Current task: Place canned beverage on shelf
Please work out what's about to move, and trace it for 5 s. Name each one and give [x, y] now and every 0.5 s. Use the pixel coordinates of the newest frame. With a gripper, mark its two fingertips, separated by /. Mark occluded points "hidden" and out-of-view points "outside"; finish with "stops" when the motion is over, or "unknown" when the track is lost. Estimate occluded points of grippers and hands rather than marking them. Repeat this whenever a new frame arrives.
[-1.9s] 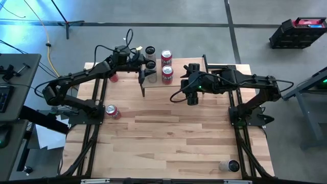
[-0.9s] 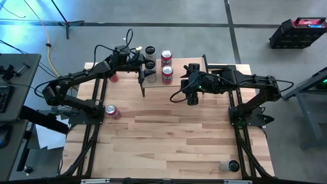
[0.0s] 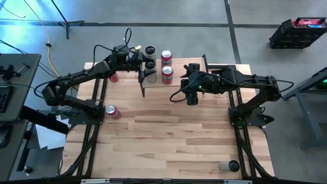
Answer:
robot's left gripper: [154, 61]/[156, 71] [151, 58]/[153, 69] [146, 57]/[147, 69] [145, 75]/[141, 90] [132, 81]/[126, 96] [133, 85]/[127, 99] [134, 103]/[124, 116] [138, 101]/[132, 114] [144, 102]/[140, 115] stops
robot's right gripper: [180, 88]/[181, 77] [180, 88]/[181, 77] [186, 87]/[188, 76] [195, 86]/[198, 75] [190, 119]/[189, 107] [183, 138]/[183, 127] [180, 142]/[179, 132] [178, 137]/[178, 127] [192, 126]/[197, 117] [208, 140]/[218, 131] [221, 157]/[233, 149]

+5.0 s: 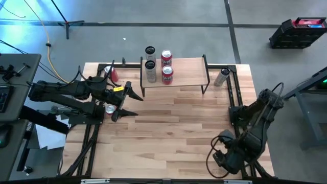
robot's right gripper: [221, 157]/[233, 149] [230, 160]/[244, 154] [231, 162]/[244, 156] [232, 166]/[245, 160] [226, 171]/[238, 164] [227, 169]/[239, 163] [227, 168]/[240, 162] [225, 168]/[238, 162] [225, 169]/[238, 163] [223, 168]/[236, 162] [222, 169]/[235, 163]

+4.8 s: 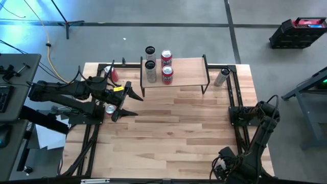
slim silver can with black top: [229, 166] [229, 166] [228, 166] [224, 167] [221, 168] [217, 166] [213, 163] hidden hidden [190, 107] [184, 113]
robot's right gripper: [222, 169]/[235, 163] [223, 169]/[234, 163] [222, 169]/[232, 163] [219, 172]/[229, 166] [217, 172]/[226, 166] [217, 171]/[224, 165] [208, 162]/[215, 156] [197, 138]/[200, 129] [196, 110]/[194, 102] [194, 109]/[190, 102] [189, 118]/[183, 112]

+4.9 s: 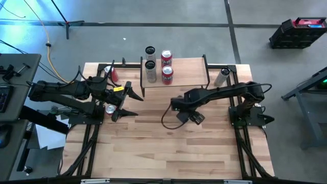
robot's right gripper: [189, 117]/[183, 111] [188, 118]/[182, 111] [187, 118]/[181, 110] [185, 119]/[181, 109] [186, 120]/[184, 108] [184, 120]/[187, 109] [178, 116]/[186, 108] stops

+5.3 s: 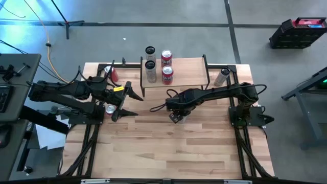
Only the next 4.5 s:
slim silver can with black top: [182, 114] [183, 112] [182, 104] [186, 87] [194, 65] [192, 63] [189, 69] [187, 70] [185, 70] [185, 72]
robot's left gripper: [143, 101]/[139, 114] [143, 101]/[139, 114] [143, 101]/[139, 114] [143, 101]/[139, 114] [143, 101]/[139, 114] [145, 97]/[141, 111] [141, 75]/[140, 89] [137, 55]/[139, 67] stops
robot's right gripper: [179, 116]/[185, 110] [180, 115]/[186, 108] [181, 104]/[183, 94] [191, 92]/[191, 81] [196, 65]/[200, 55] [191, 66]/[193, 57] [191, 73]/[193, 65] [189, 71]/[190, 63] [186, 72]/[188, 64] [186, 72]/[188, 64]

